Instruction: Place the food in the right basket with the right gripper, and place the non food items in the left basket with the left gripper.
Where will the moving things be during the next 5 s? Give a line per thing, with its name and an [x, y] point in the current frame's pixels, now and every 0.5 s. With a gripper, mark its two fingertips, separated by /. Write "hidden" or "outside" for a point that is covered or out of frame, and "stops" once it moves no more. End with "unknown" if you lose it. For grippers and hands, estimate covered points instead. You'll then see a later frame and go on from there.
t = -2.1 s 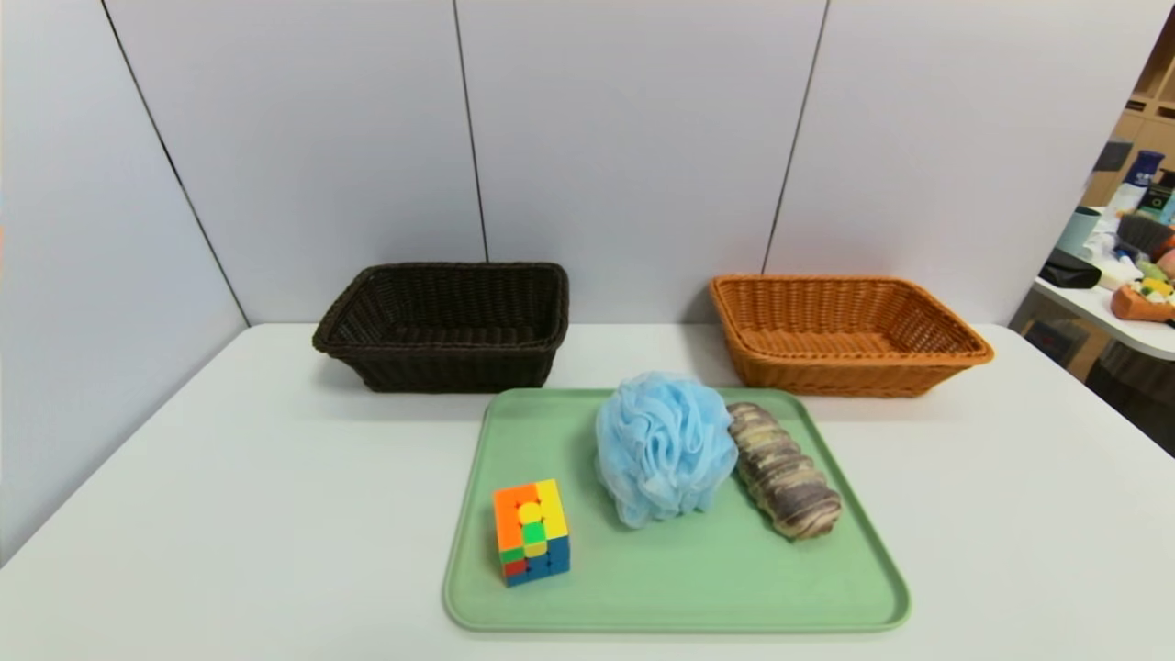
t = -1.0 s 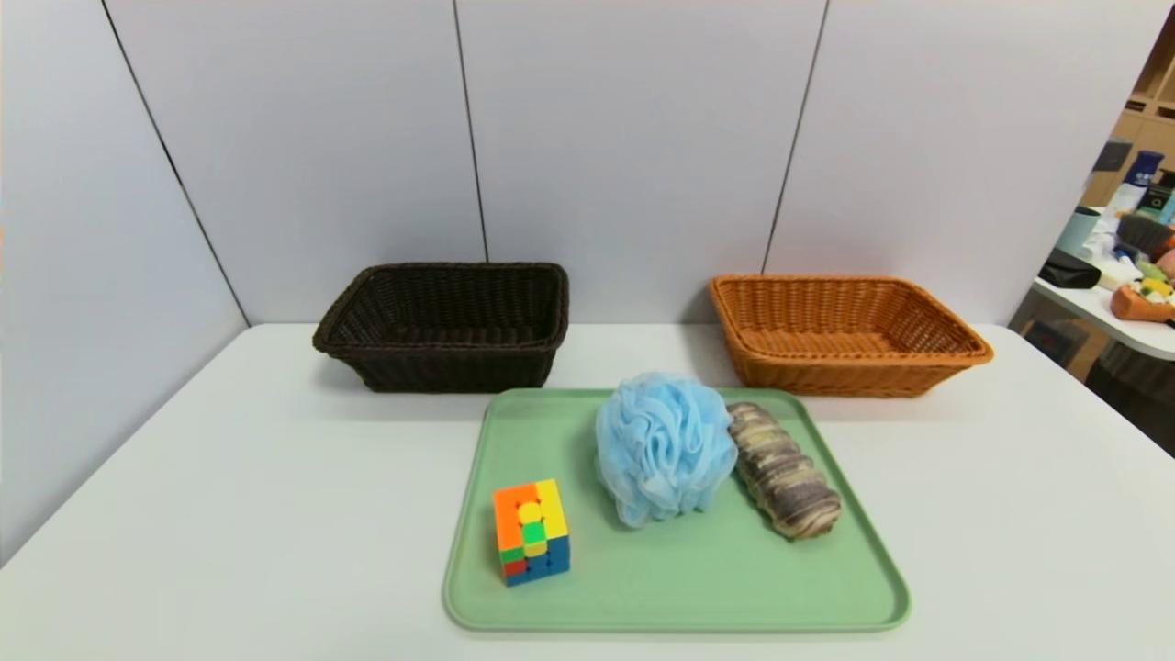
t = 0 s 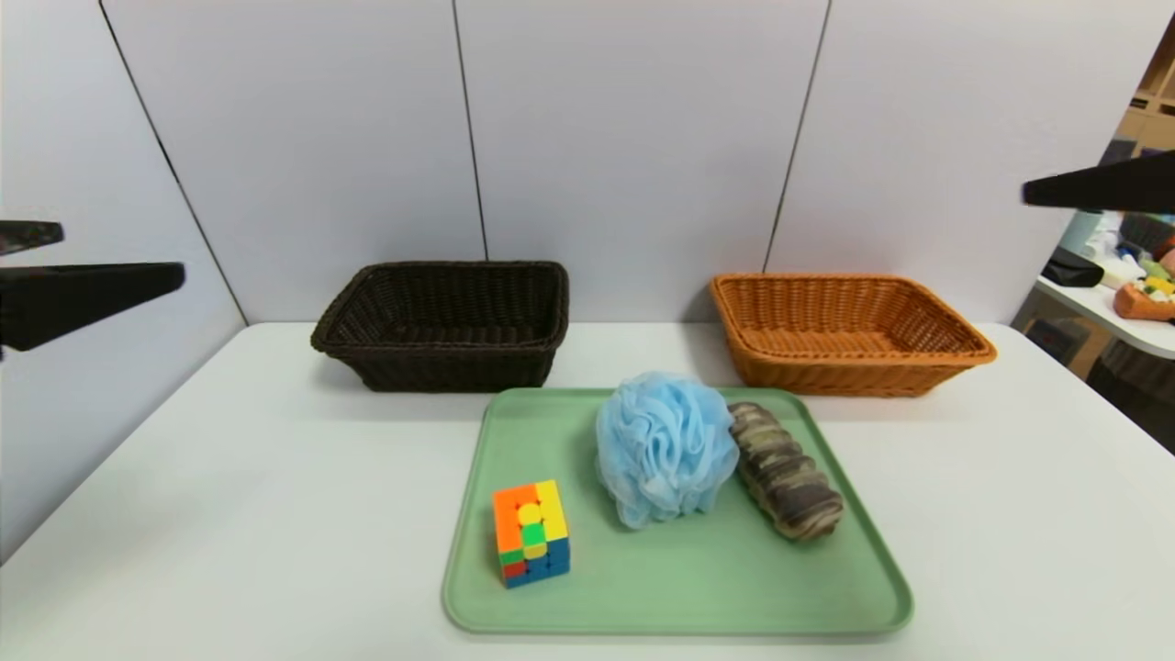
striped bread roll: [784, 470] [784, 470] [784, 470] [784, 470] [784, 470] [784, 470] [785, 471] [792, 469] [790, 447] [794, 307] [801, 237]
robot's left gripper: [65, 236]/[183, 266] [213, 299]/[321, 318] [295, 307]/[397, 326] [313, 318]/[413, 333] stops
robot's right gripper: [1033, 199]/[1122, 177] [819, 355]/[901, 324] [783, 444]/[859, 405] [764, 482]/[836, 440] [747, 480]/[818, 441] [736, 485]/[804, 447] [739, 477]/[793, 447] [776, 470]/[784, 465] [776, 444]/[784, 439] [769, 298]/[778, 295] [791, 206]/[800, 208]

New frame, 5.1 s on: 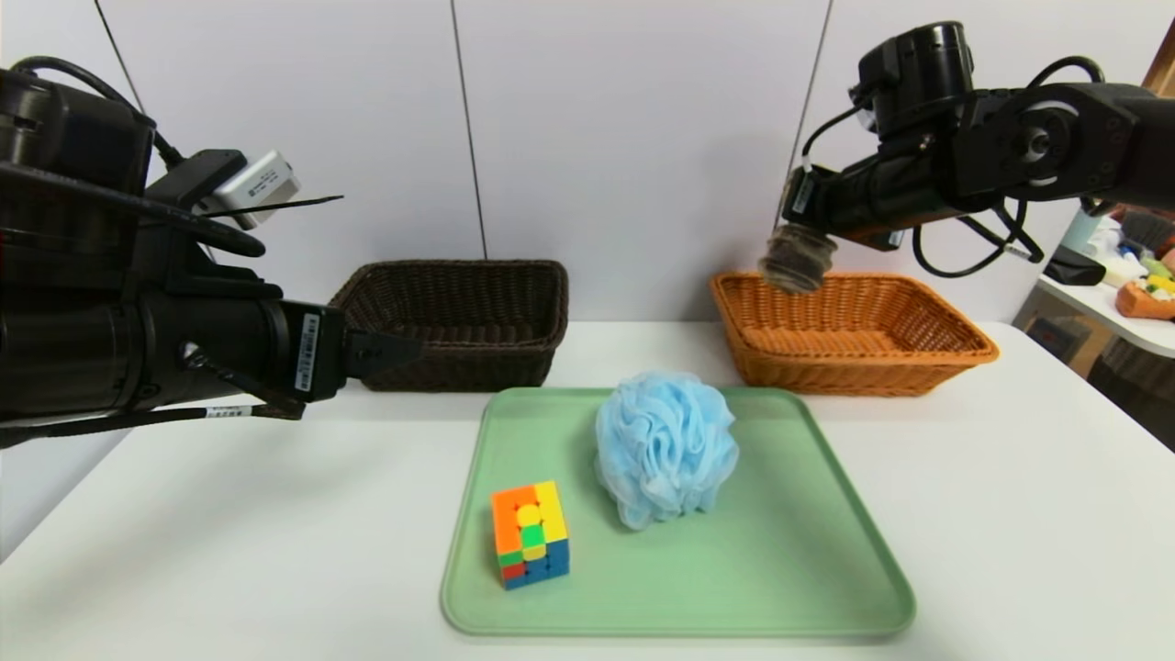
striped bread roll: [802, 233] [816, 283] [834, 312] [824, 321] [822, 321] [822, 321] hidden hidden hidden hidden hidden
robot's left gripper: [313, 325]/[413, 341] [311, 326]/[412, 342] [311, 328]/[412, 343] [312, 327]/[413, 342] [311, 330]/[412, 345] [308, 332]/[409, 348] [299, 341]/[401, 358] [276, 358]/[380, 377] [252, 364]/[359, 387] [250, 399]/[355, 426] [252, 399]/[357, 427]
robot's right gripper: [797, 221]/[805, 224] [814, 272]/[822, 274] [804, 282]/[846, 294] [810, 276]/[874, 288] [799, 233]/[877, 242] [764, 244]/[858, 244] [737, 338]/[842, 316] [674, 398]/[783, 371] [638, 452]/[741, 411] [616, 430]/[711, 398] [618, 437]/[707, 408]

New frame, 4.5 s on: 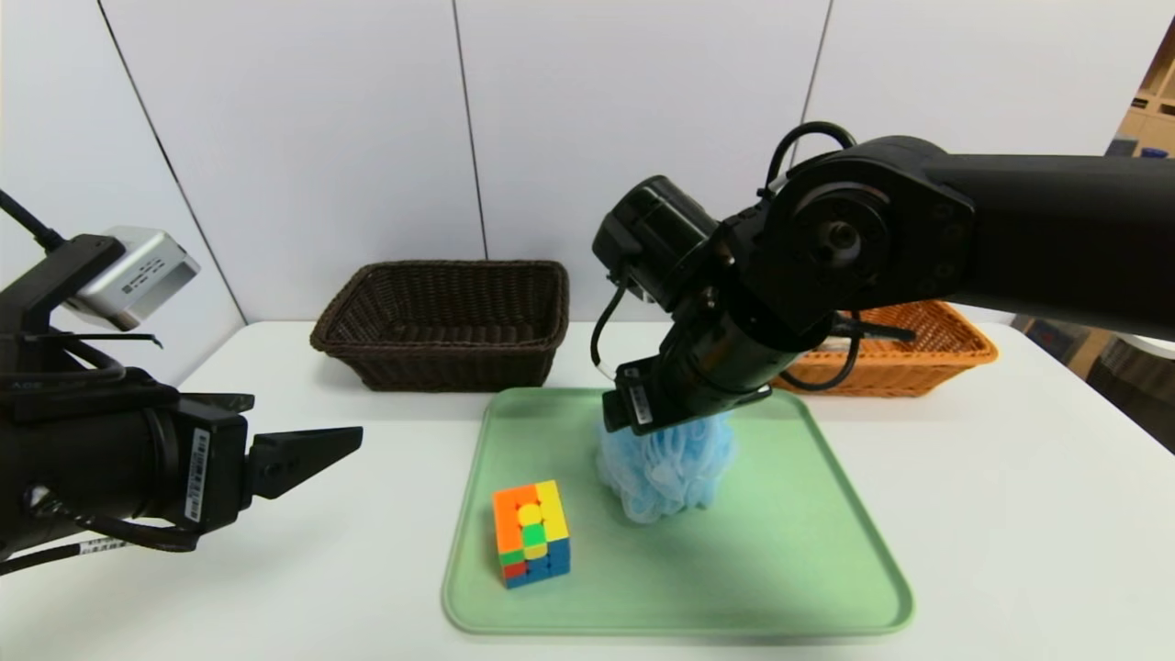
blue bath pouf: [665, 446] [667, 444] [665, 442] [663, 442] [663, 442] [662, 440] [660, 436] [658, 434] [651, 432] [618, 381] [564, 293]
robot's right gripper: [615, 428]/[710, 397] [618, 437]/[707, 408] [615, 442]/[700, 416] [611, 455]/[694, 429] [611, 456]/[694, 430] [614, 457]/[696, 432] [609, 453]/[690, 430] [630, 448]/[674, 435] [626, 446]/[664, 434] [610, 413]/[649, 400] [540, 264]/[582, 254]

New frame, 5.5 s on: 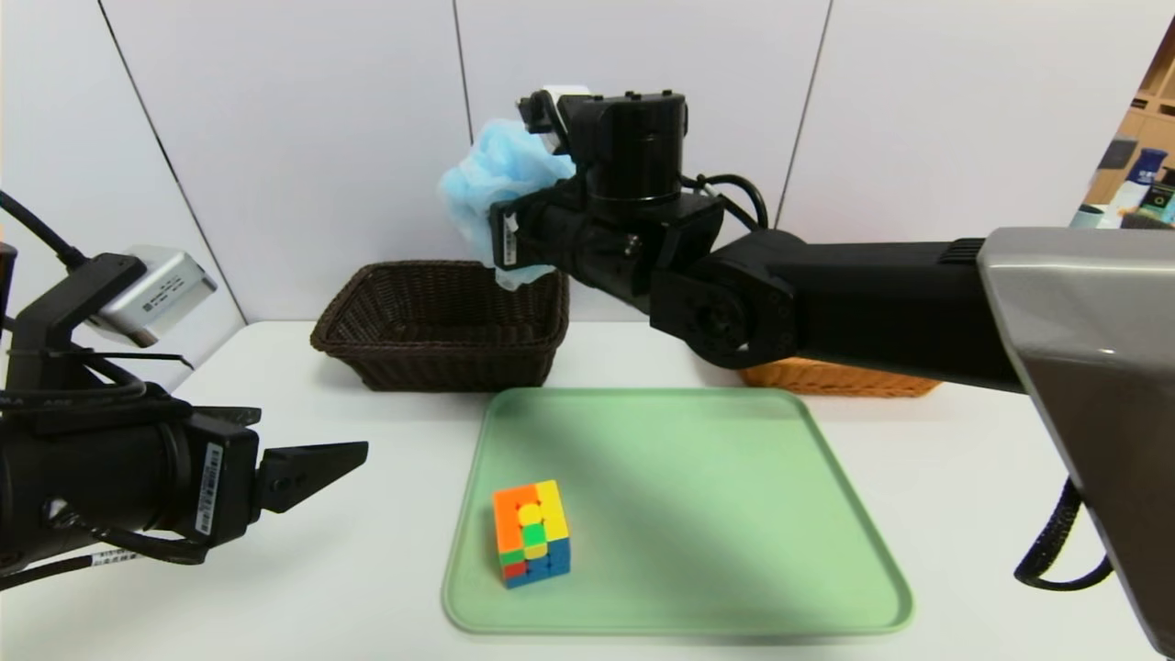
blue bath pouf: [509, 202] [512, 227] [516, 252] [517, 274] [496, 292] [484, 314] stops
robot's left gripper: [256, 413]/[360, 441] [239, 414]/[348, 437] [231, 422]/[341, 445] [234, 424]/[344, 447] [236, 426]/[346, 449] [235, 418]/[345, 441] [279, 456]/[366, 512] [378, 463]/[437, 559] [441, 451]/[500, 534] [487, 470]/[541, 546] [502, 488]/[554, 559]
robot's right gripper: [491, 205]/[531, 200] [497, 242]/[532, 235] [509, 259]/[541, 252] [496, 276]/[540, 266] [482, 279]/[544, 264] [469, 264]/[543, 247] [496, 133]/[599, 129] [672, 195]/[782, 182] [928, 274]/[1057, 257] [1069, 247]/outside [1106, 241]/outside

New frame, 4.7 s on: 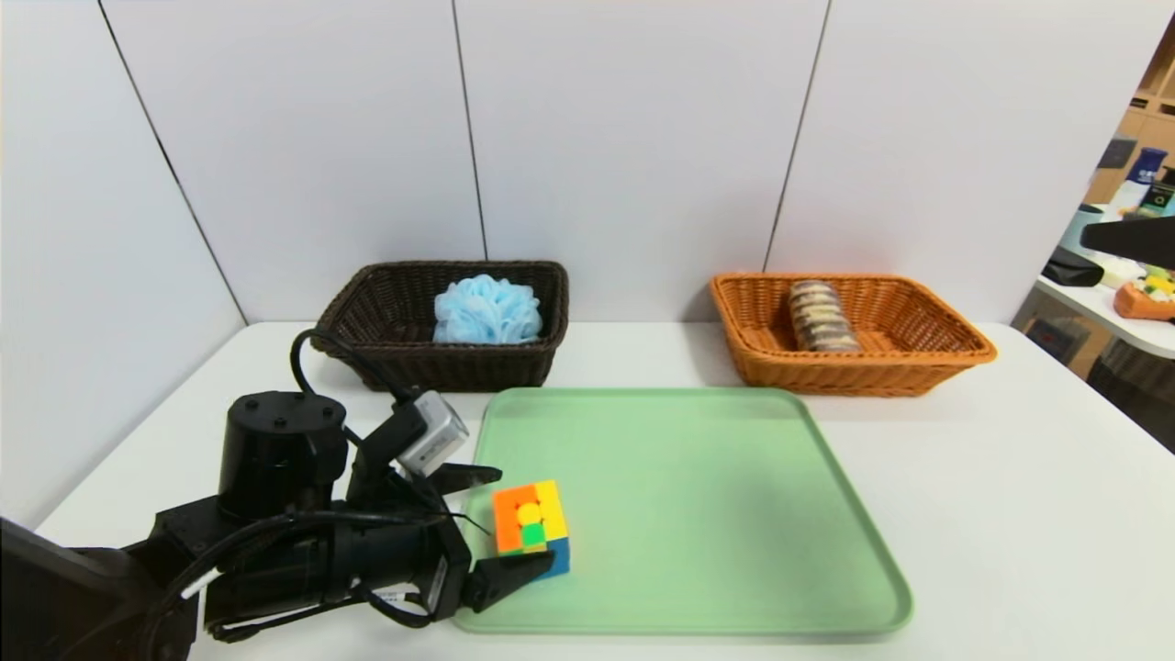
Rubik's cube: [532, 533] [532, 533] [532, 533] [532, 533] [532, 533] [532, 533] [532, 533] [534, 512] [538, 477] [516, 306] [380, 233]
robot's left gripper: [497, 476]/[550, 549] [505, 492]/[556, 561] [508, 488]/[560, 555] [516, 488]/[568, 555] [518, 491]/[570, 558] [519, 493]/[571, 560] [519, 495]/[569, 559] [529, 504]/[558, 543] [534, 458]/[567, 492] [500, 282]/[541, 291] [365, 240]/[405, 240]
robot's right gripper: [1094, 242]/outside [1096, 246]/outside [1077, 253]/outside [1069, 257]/outside [1061, 258]/outside [1059, 258]/outside [1057, 259]/outside [1055, 263]/outside [1052, 266]/outside [1044, 277]/outside [1038, 310]/outside

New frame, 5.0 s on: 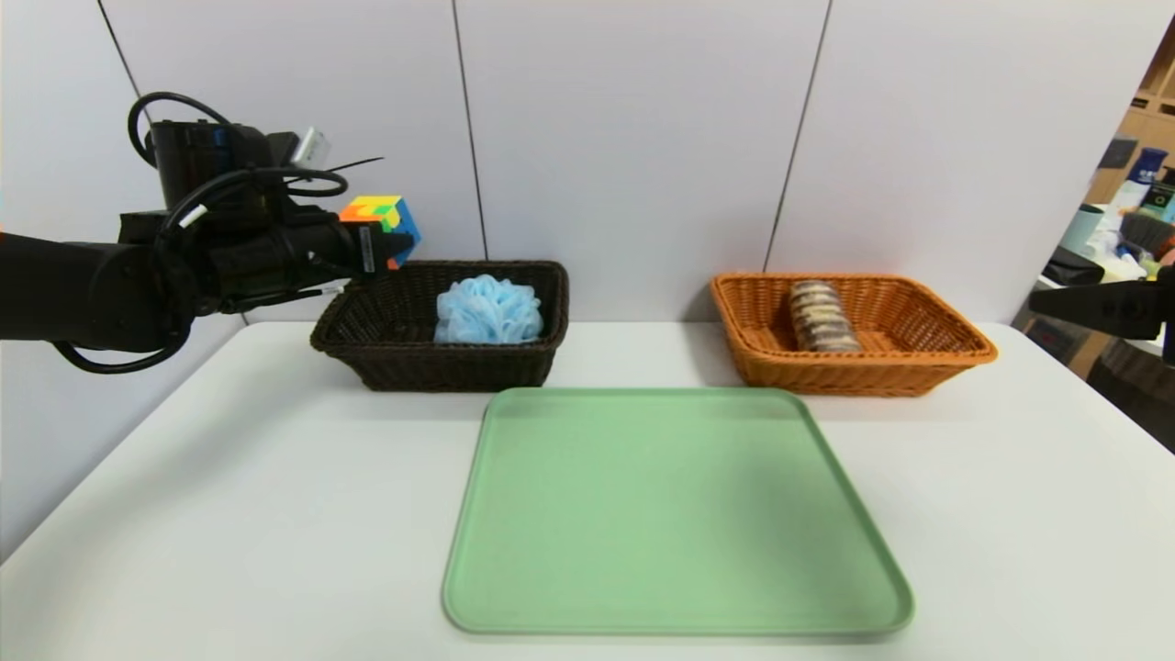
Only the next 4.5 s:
Rubik's cube: [380, 233] [384, 252] [387, 272] [418, 322] [424, 332] stops
robot's left gripper: [365, 240]/[405, 240] [366, 259]/[405, 259] [374, 276]/[411, 276] [369, 278]/[420, 280] [367, 283]/[427, 286] [372, 292]/[436, 295] [372, 293]/[437, 296] [360, 265]/[430, 271] [273, 236]/[368, 242] [110, 308]/[236, 305]
robot's right gripper: [1038, 310]/outside [1060, 414]/outside [1083, 428]/outside [1085, 436]/outside [1085, 435]/outside [1091, 435]/outside [1094, 441]/outside [1099, 444]/outside [1126, 472]/outside [1156, 500]/outside

